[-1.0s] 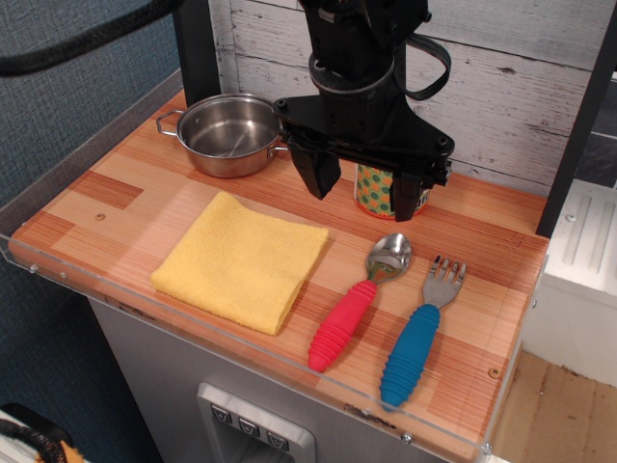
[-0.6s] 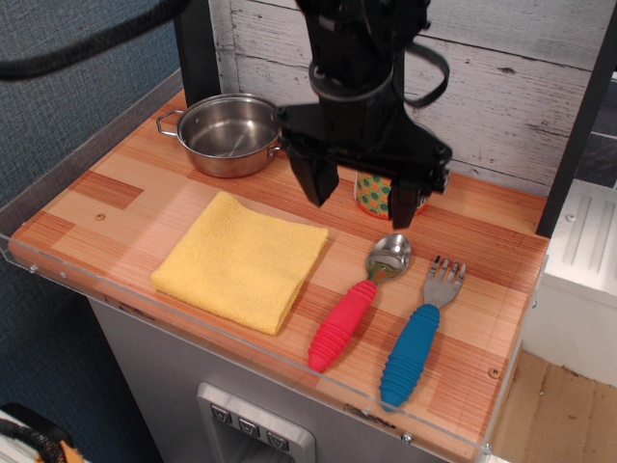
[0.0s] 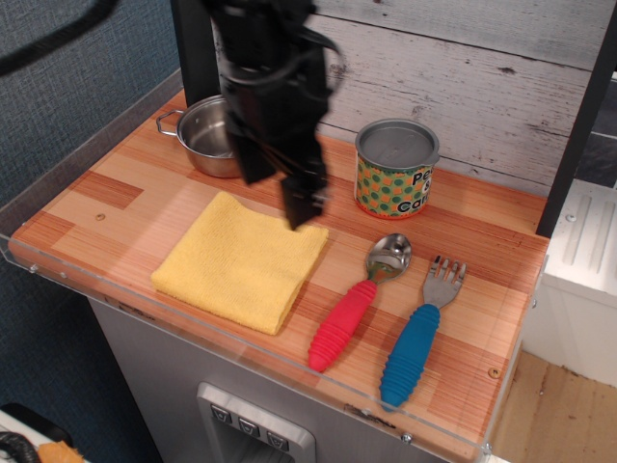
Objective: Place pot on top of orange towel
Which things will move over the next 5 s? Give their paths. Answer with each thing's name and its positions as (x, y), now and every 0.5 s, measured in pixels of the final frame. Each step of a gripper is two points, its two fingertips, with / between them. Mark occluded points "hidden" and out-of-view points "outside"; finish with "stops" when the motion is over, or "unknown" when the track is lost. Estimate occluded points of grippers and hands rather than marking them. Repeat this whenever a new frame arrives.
small steel pot: (230, 135) (230, 135) (230, 135) (230, 135) (228, 137) (223, 138) (221, 123) (213, 165) (202, 214) (217, 227) (235, 238)
black robot gripper: (253, 182)/(298, 229) (222, 154)/(243, 192) (228, 154)/(246, 191) (234, 154)/(249, 191) (235, 162)/(244, 186) (229, 173)/(232, 182) (230, 168)/(236, 175) (235, 215)/(243, 222) (240, 259)/(251, 267) (253, 272)/(264, 280) (268, 283)/(280, 291)

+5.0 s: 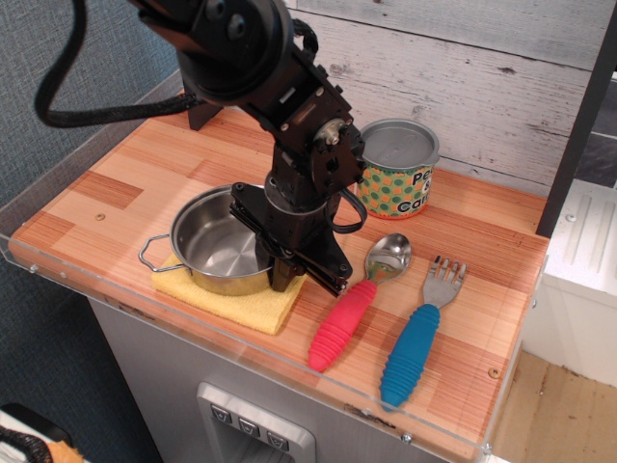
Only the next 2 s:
black robot gripper: (268, 283)/(280, 291) (252, 259)/(292, 287) (234, 216)/(293, 260) (213, 162)/(268, 202) (179, 135)/(237, 163)

